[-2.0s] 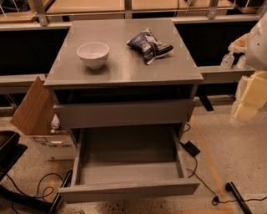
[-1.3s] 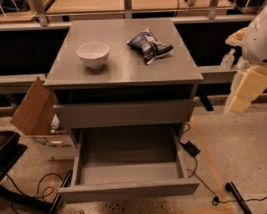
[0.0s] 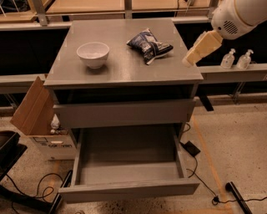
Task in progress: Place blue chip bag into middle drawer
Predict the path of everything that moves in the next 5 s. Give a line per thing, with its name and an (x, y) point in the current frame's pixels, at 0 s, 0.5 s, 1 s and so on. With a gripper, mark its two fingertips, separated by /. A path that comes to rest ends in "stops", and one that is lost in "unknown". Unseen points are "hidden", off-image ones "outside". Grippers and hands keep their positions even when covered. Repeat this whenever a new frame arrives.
blue chip bag: (149, 46) (149, 46) (149, 46) (149, 46) (149, 46) (148, 46) (145, 46) stops
robot gripper with yellow fingers: (185, 63)/(212, 13) (165, 59)/(191, 14) (147, 57)/(172, 18) (135, 56)/(158, 23) (132, 56)/(152, 27) (131, 55)/(148, 31) (134, 53)/(144, 35) (134, 51)/(140, 40) (135, 49)/(139, 41) stops

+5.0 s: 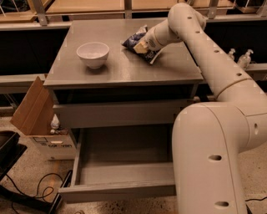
blue chip bag: (144, 45) (144, 43) (144, 37) (146, 20) (148, 4) (155, 42) (166, 89) (163, 107) (154, 125) (144, 144) (132, 156)
robot gripper with yellow fingers: (135, 49)/(139, 41) (135, 45)/(139, 38) (137, 34)/(141, 26) (139, 17)/(144, 13) (141, 0)/(146, 0) (147, 37)/(153, 26) (161, 85)/(166, 76) (161, 105)/(165, 96) (152, 124)/(155, 116) (144, 144)/(145, 136) (133, 156)/(134, 149)

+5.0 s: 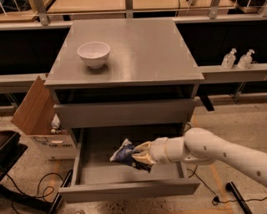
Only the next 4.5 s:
blue chip bag: (132, 156) (126, 157) (124, 158) (124, 159) (126, 164) (128, 169) stops
robot gripper with yellow fingers: (133, 156)/(134, 149) (126, 156)/(128, 150) (124, 156)/(126, 150) (123, 157)/(125, 151) (122, 166)/(128, 144) (123, 177)/(134, 138) (129, 183)/(136, 140) (144, 193)/(147, 141) (159, 179)/(160, 120) (169, 169)/(169, 106)

